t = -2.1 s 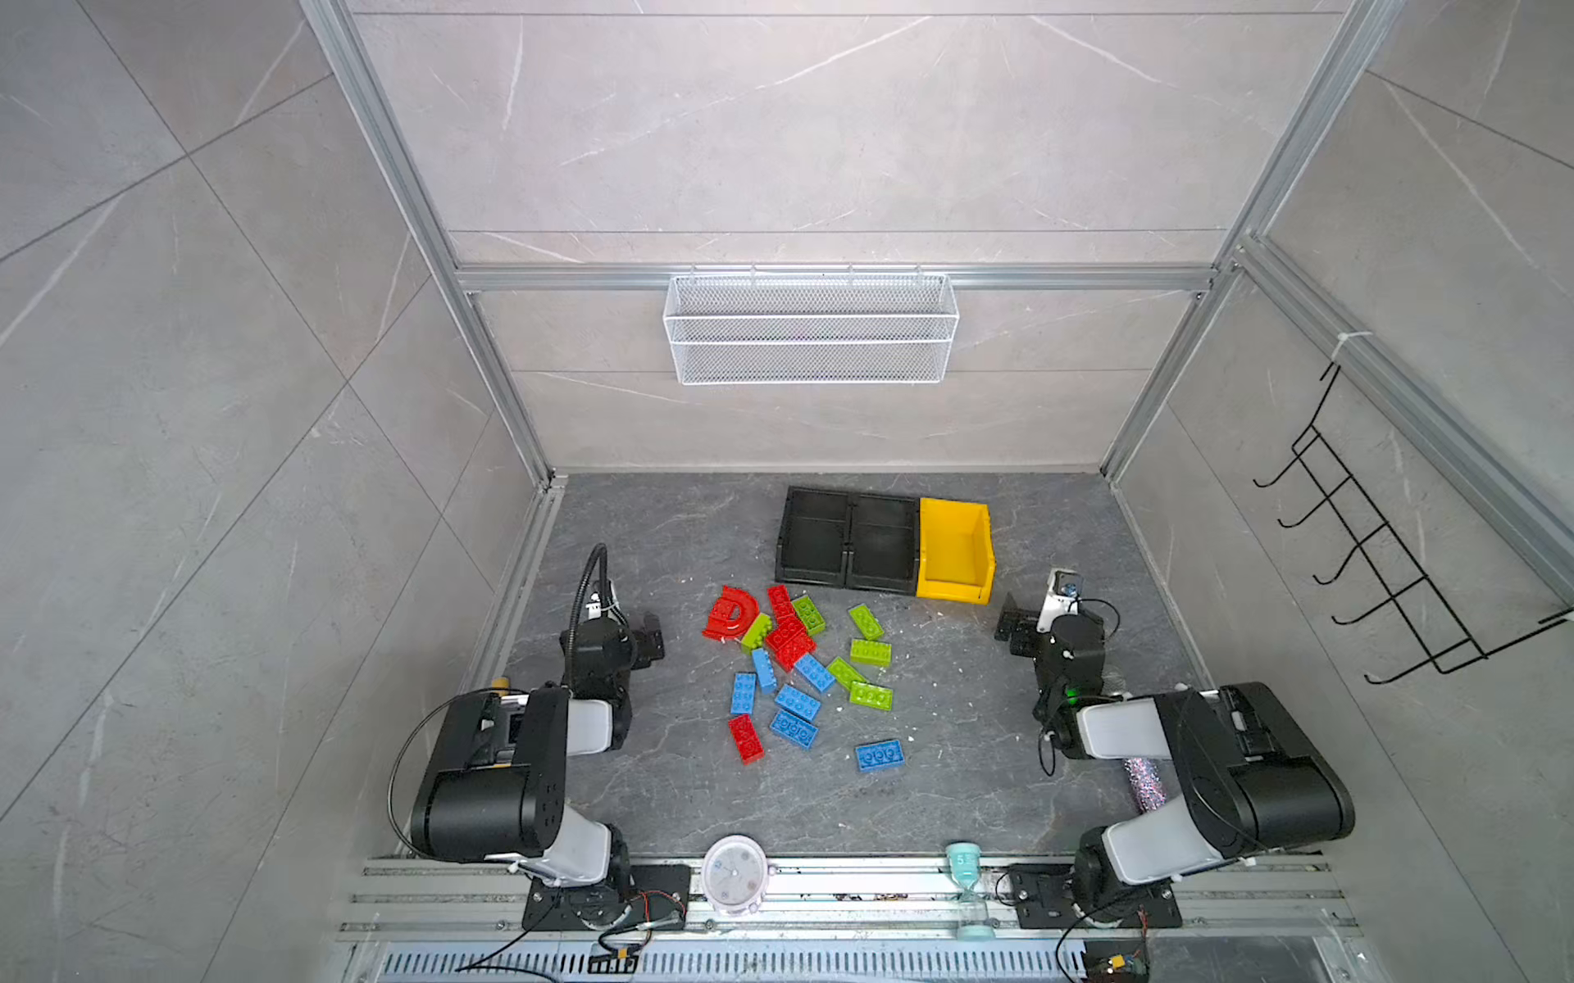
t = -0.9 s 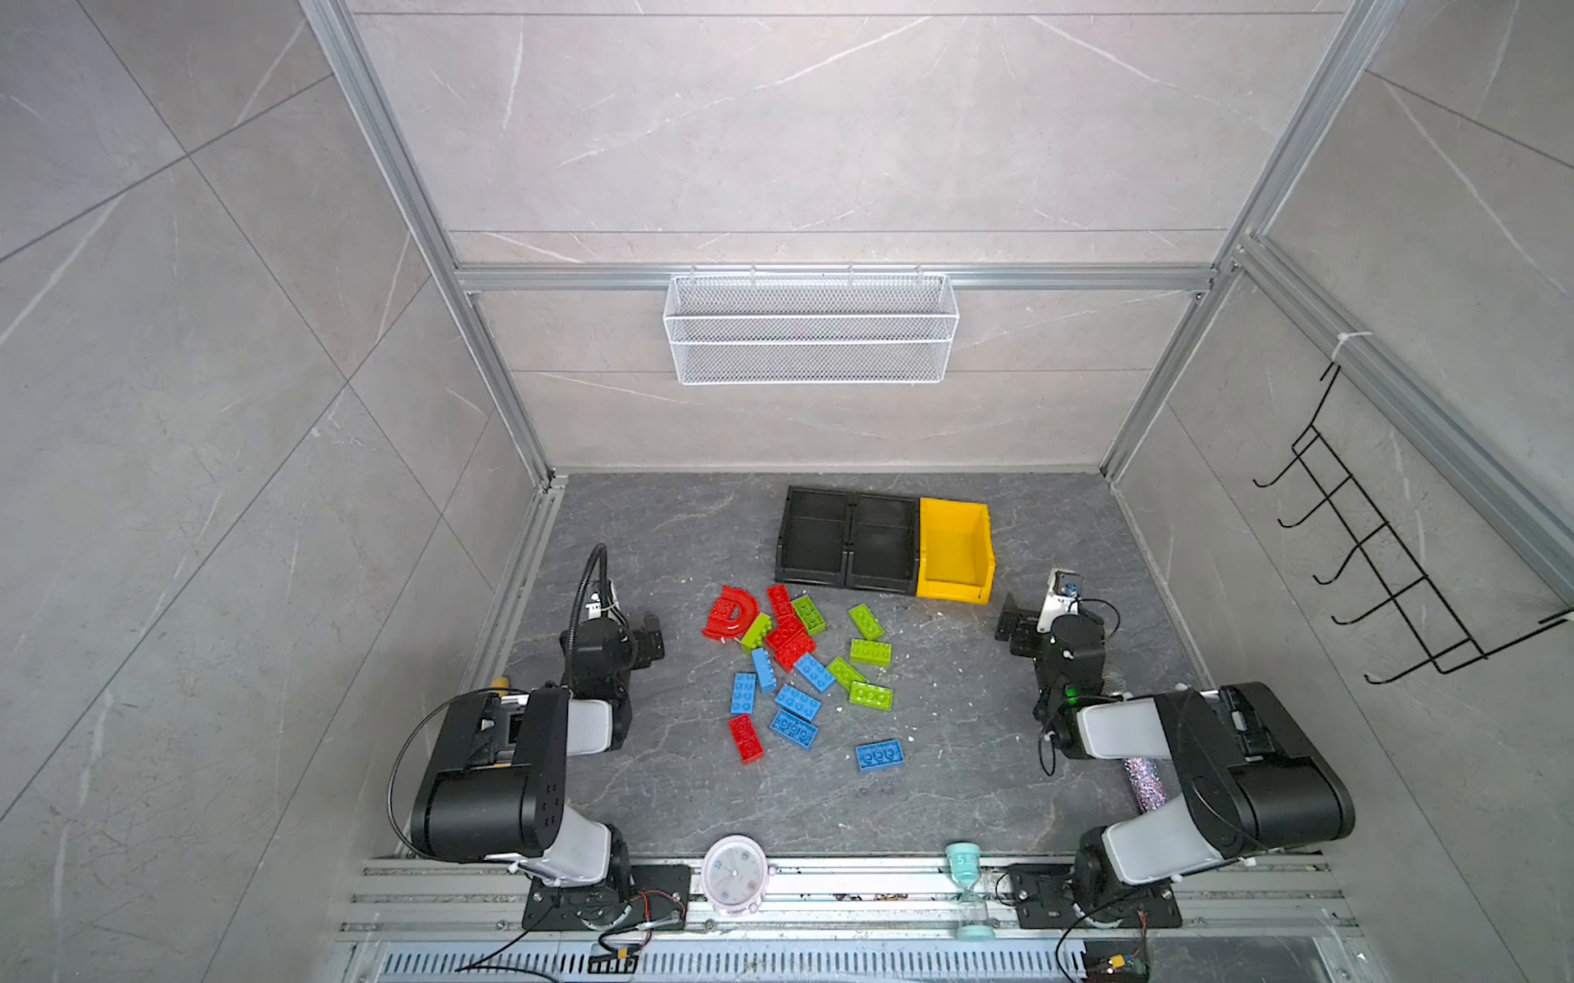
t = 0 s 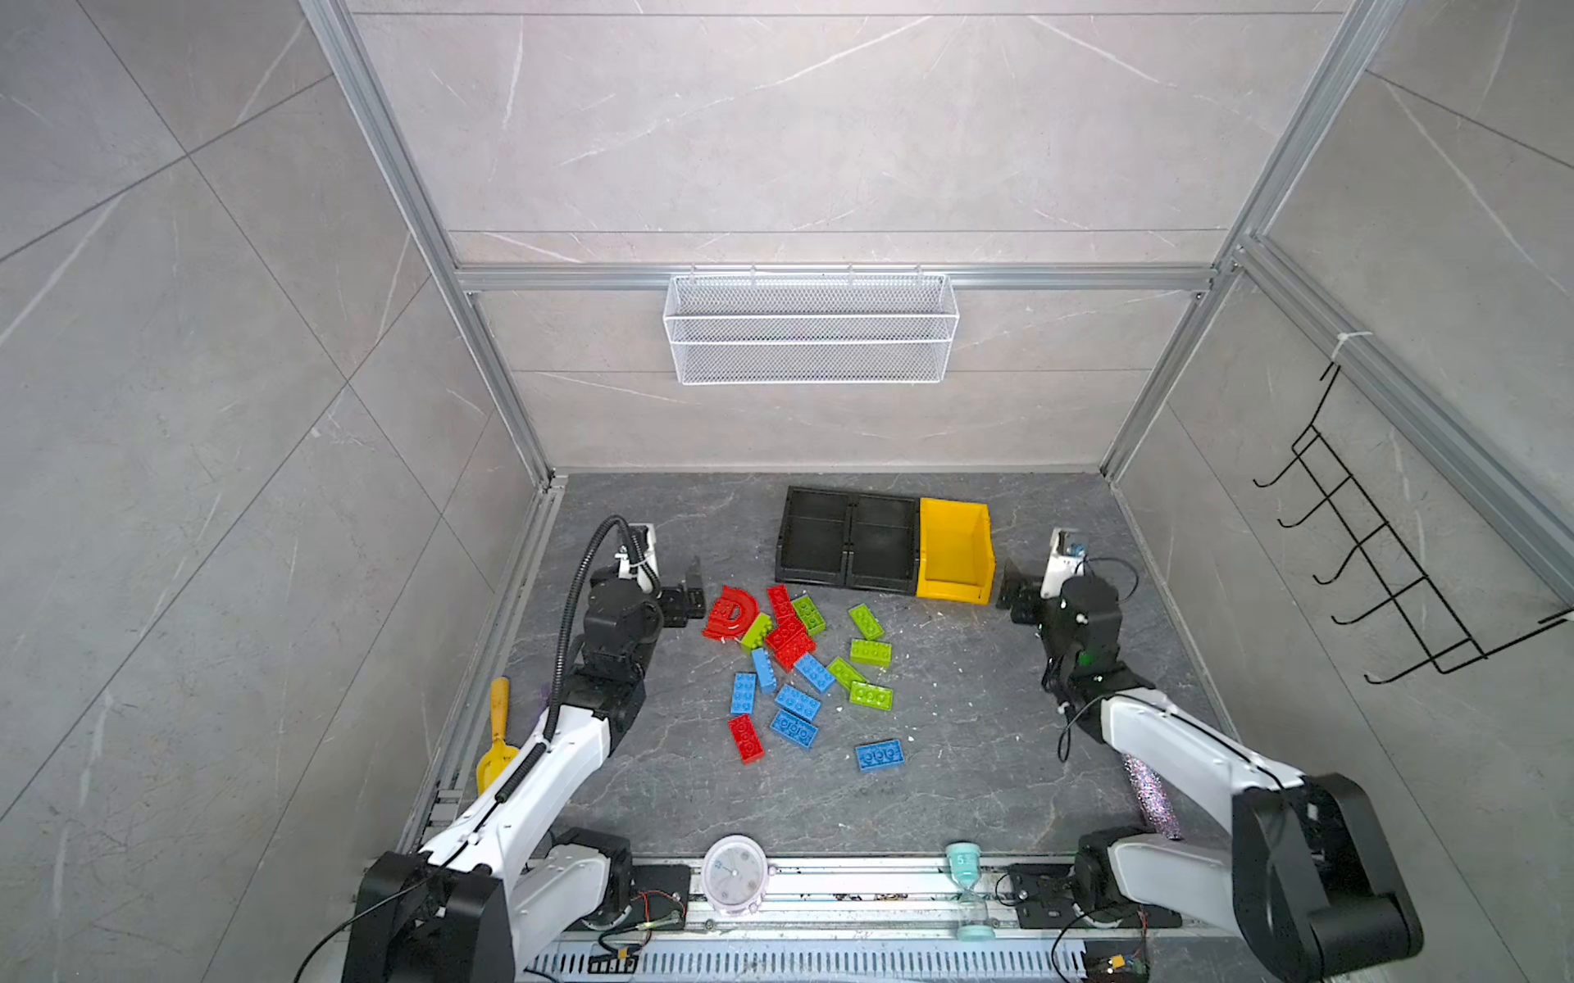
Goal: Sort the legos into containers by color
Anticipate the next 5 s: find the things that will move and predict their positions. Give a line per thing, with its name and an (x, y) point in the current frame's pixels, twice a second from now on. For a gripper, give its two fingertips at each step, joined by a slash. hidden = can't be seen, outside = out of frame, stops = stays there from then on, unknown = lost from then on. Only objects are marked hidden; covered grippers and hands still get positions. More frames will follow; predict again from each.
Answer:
green lego brick: (866, 622) (866, 622) (866, 622) (866, 622) hidden hidden hidden hidden (944, 565) stops
left gripper: (669, 570)/(696, 565) (700, 604)/(727, 597) stops
right gripper: (1006, 568)/(1030, 573) (907, 568)/(930, 561) (870, 622)/(890, 607) (856, 631)/(878, 617) (856, 630)/(876, 617) (869, 610)/(888, 599) (905, 572)/(925, 564) (944, 548)/(964, 543) (936, 550)/(964, 545) (912, 583)/(937, 572) (884, 625)/(902, 604)

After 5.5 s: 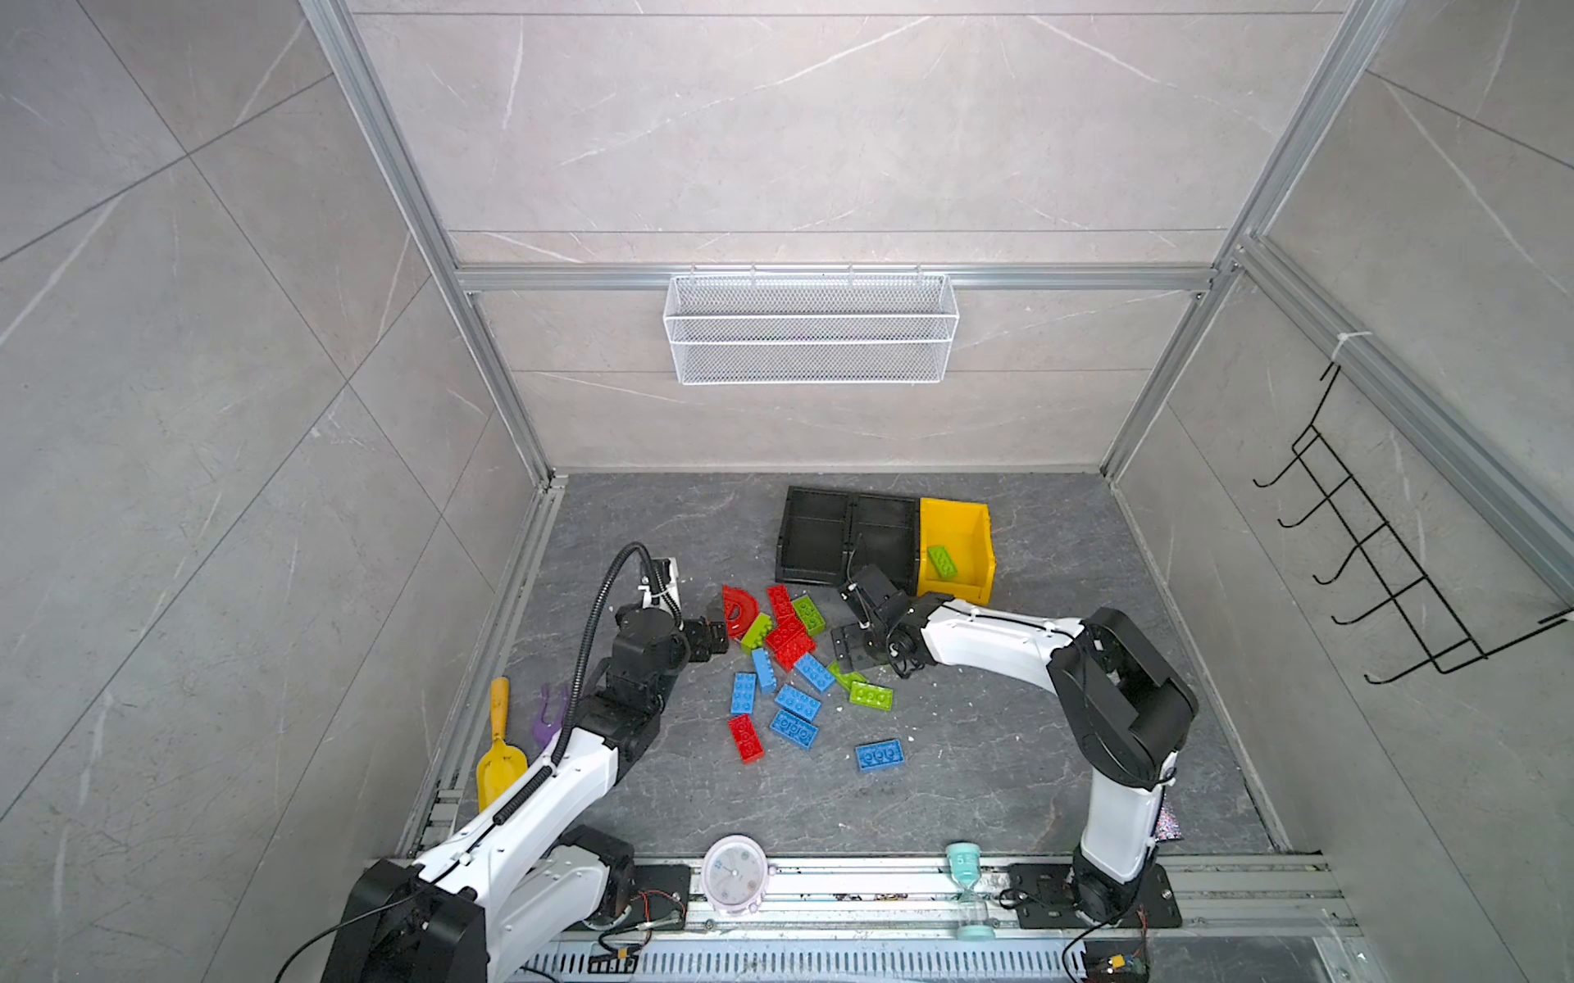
right gripper: (856, 666)/(868, 636) (859, 662)/(868, 640) (873, 643)/(880, 624) (890, 644)/(898, 624) (905, 666)/(915, 644) (902, 668)/(916, 643) (919, 672)/(931, 644) (936, 668)/(945, 639) (918, 661)/(935, 639) (915, 654)/(935, 646) (940, 607)/(959, 600)

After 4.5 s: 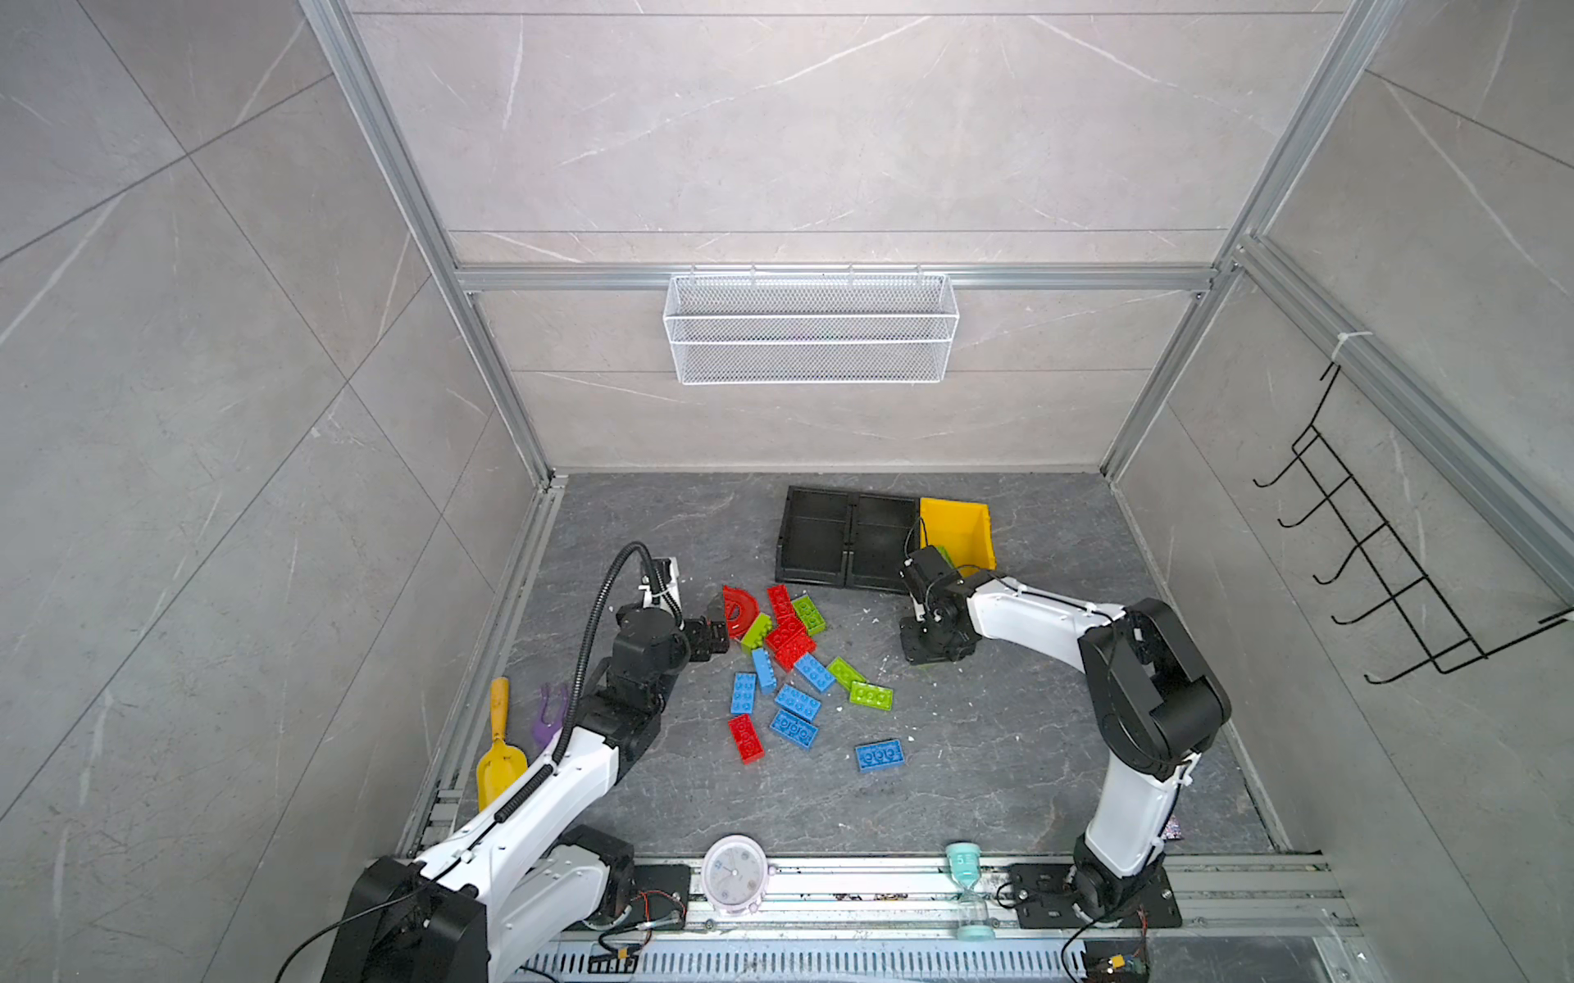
right gripper: (915, 654)/(935, 646) (940, 607)/(959, 600) (951, 554)/(971, 547) (948, 546)/(972, 537) (922, 594)/(945, 580) (880, 675)/(897, 654) (861, 708)/(873, 686) (881, 698)/(893, 676) (885, 686)/(898, 664) (877, 682)/(893, 657) (885, 675)/(901, 650)

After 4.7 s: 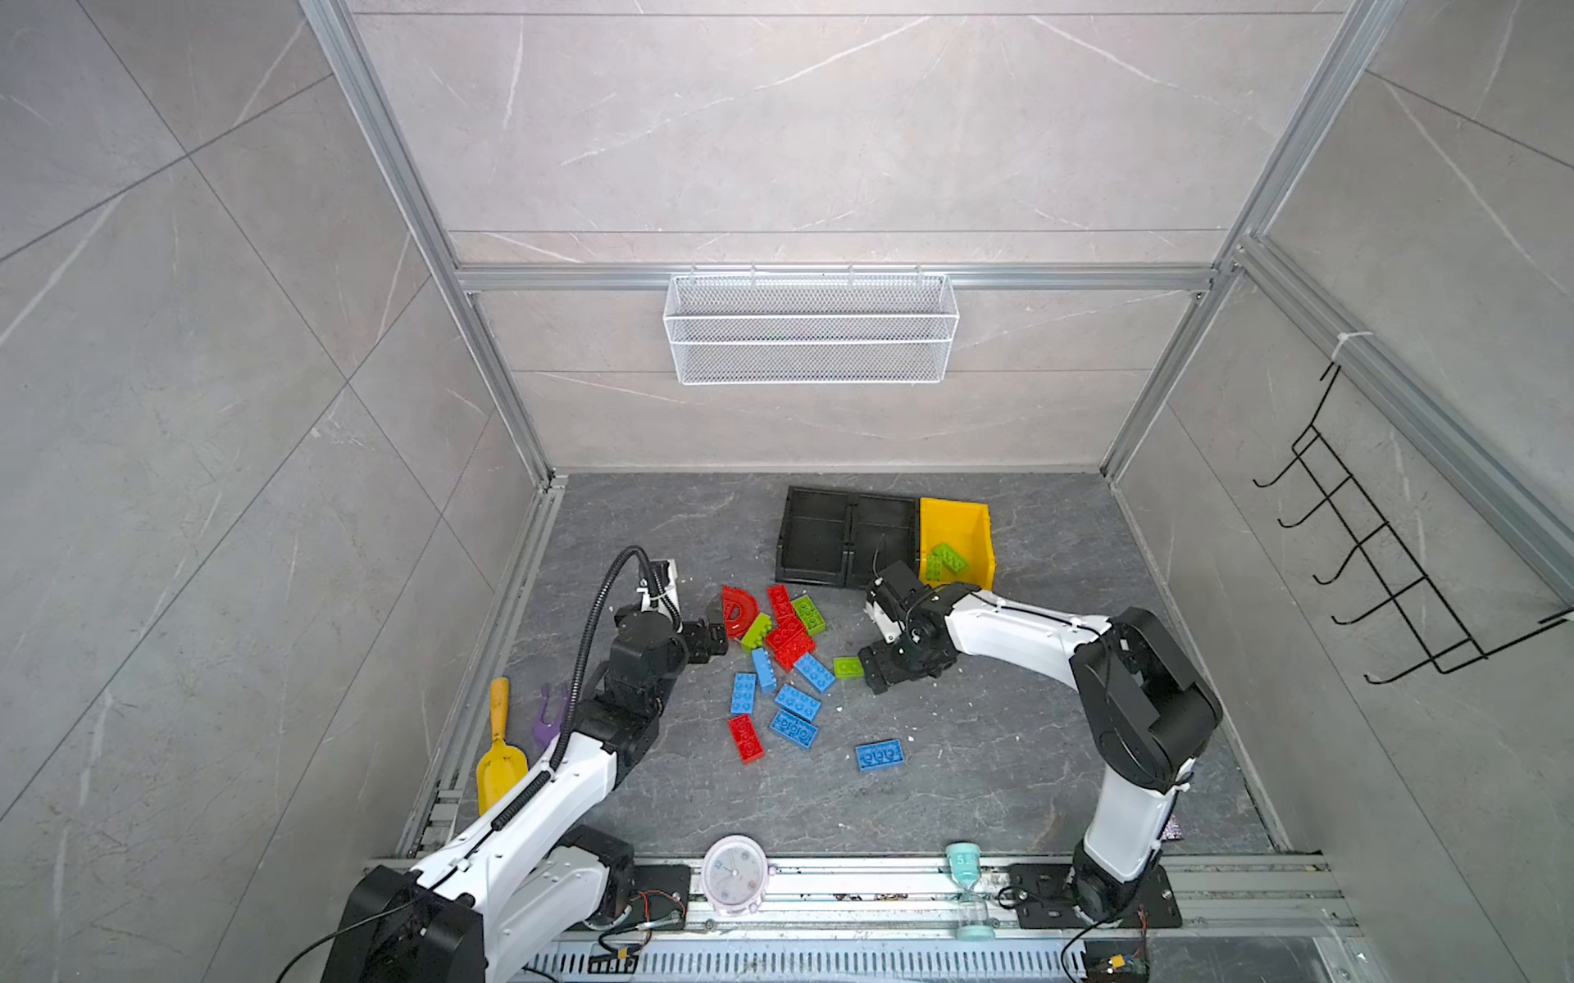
green lego brick: hidden hidden hidden (893, 646) (894, 644) (895, 641) hidden (961, 560) (964, 568) hidden (964, 568)
right gripper: (876, 681)/(893, 656) (894, 669)/(909, 645) (888, 662)/(901, 635) (882, 645)/(900, 632) (883, 635)/(903, 630) (898, 614)/(918, 611) (937, 559)/(956, 554) (949, 542)/(971, 539) (934, 571)/(963, 566) (890, 649)/(917, 642) (869, 669)/(897, 664)

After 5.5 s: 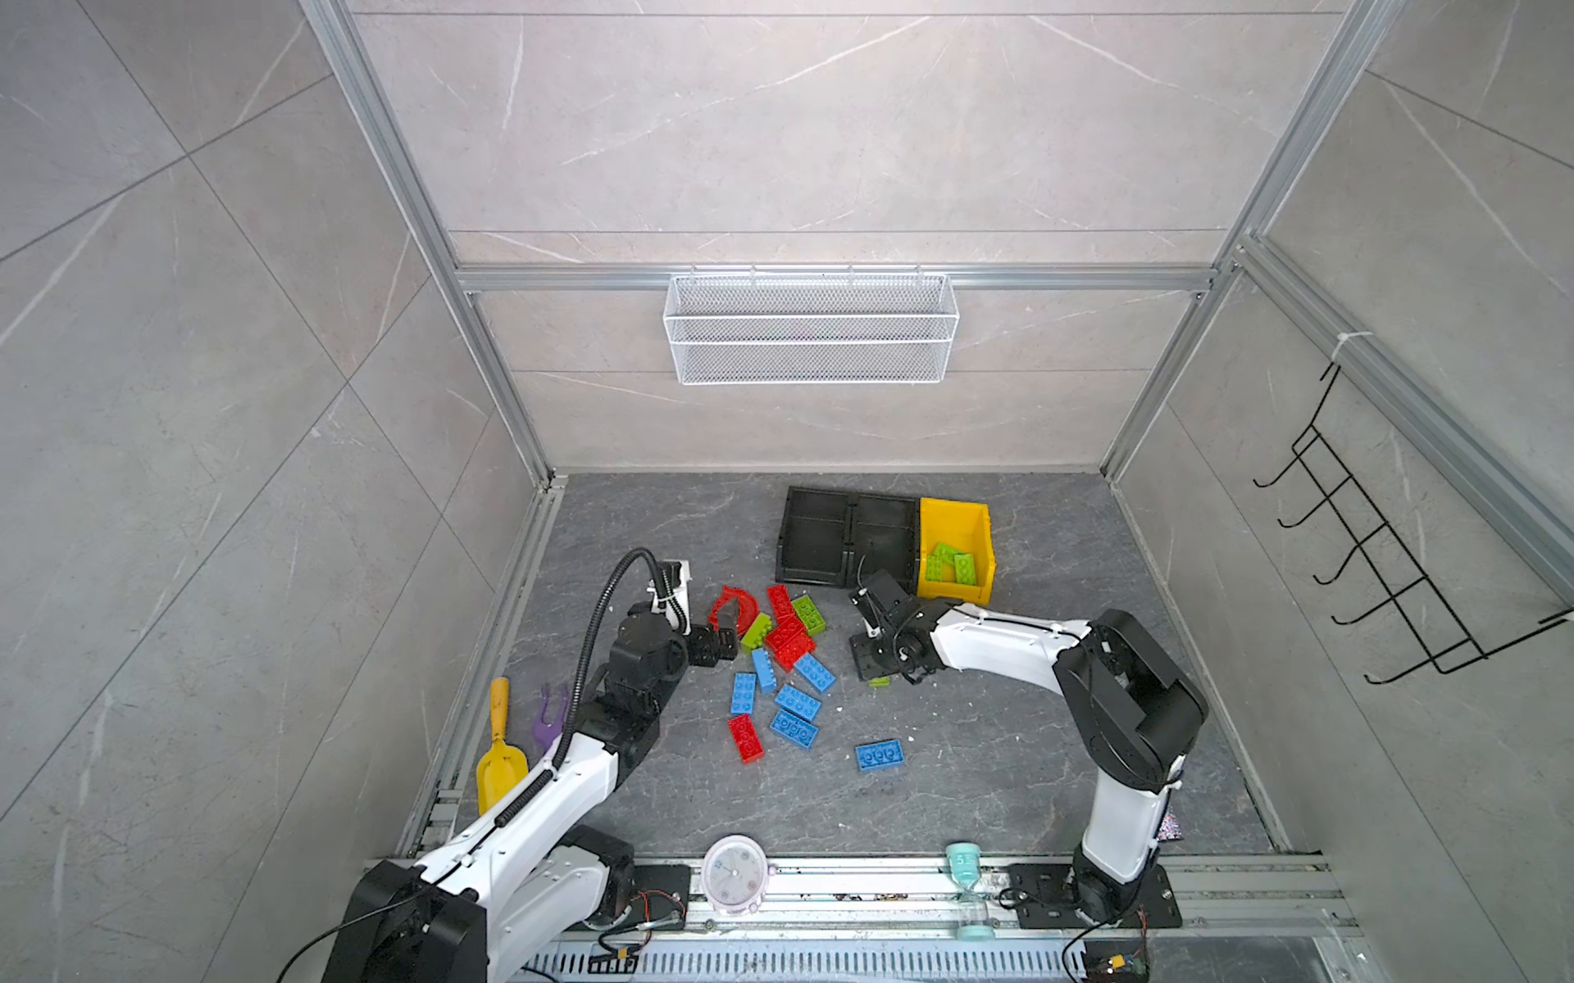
green lego brick: (880, 668) (882, 663) hidden hidden (949, 563) hidden (949, 563) (949, 563) (949, 563) (949, 563) hidden
right gripper: (866, 664)/(893, 664) (871, 658)/(893, 658) (901, 593)/(921, 593) (925, 546)/(948, 546) (933, 540)/(961, 540) (895, 659)/(908, 632) (866, 764)/(873, 732) (864, 766)/(870, 740) (865, 754)/(870, 732) (868, 707)/(873, 685) (874, 604)/(879, 582)

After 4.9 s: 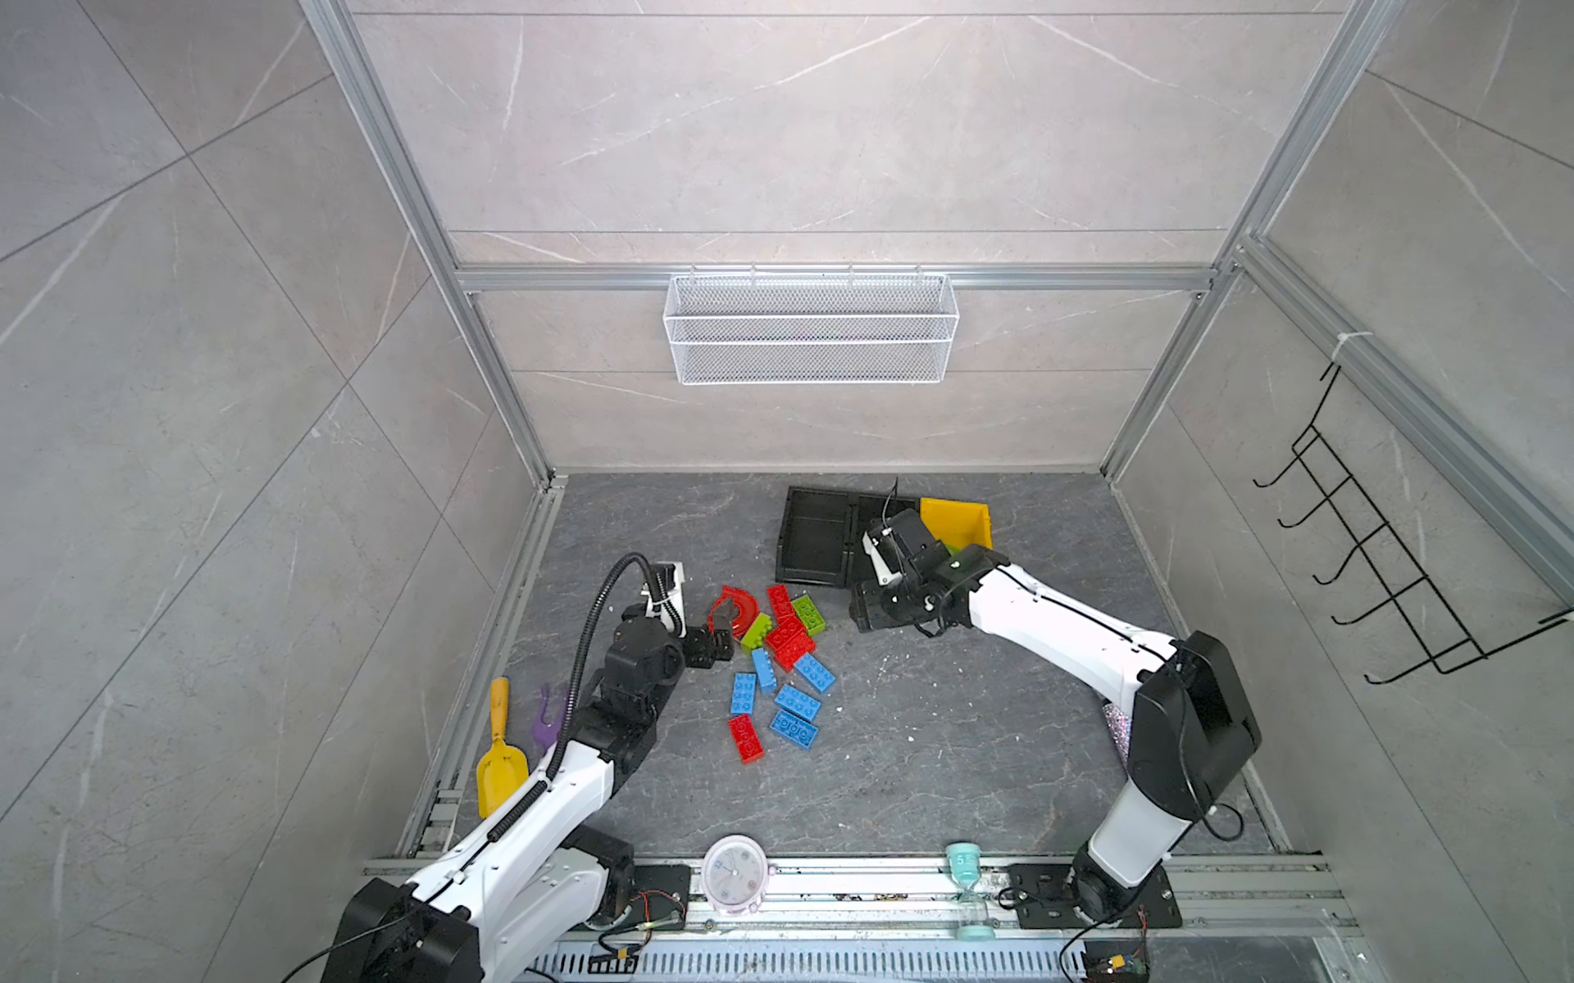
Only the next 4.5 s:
right gripper: (868, 617)/(873, 595) (883, 568)/(888, 544) (862, 578)/(871, 553) (821, 627)/(841, 605) (809, 672)/(829, 652) (809, 681)/(824, 663) (811, 681)/(826, 664) (846, 614)/(861, 596) (871, 553)/(884, 536) (874, 542)/(888, 521)

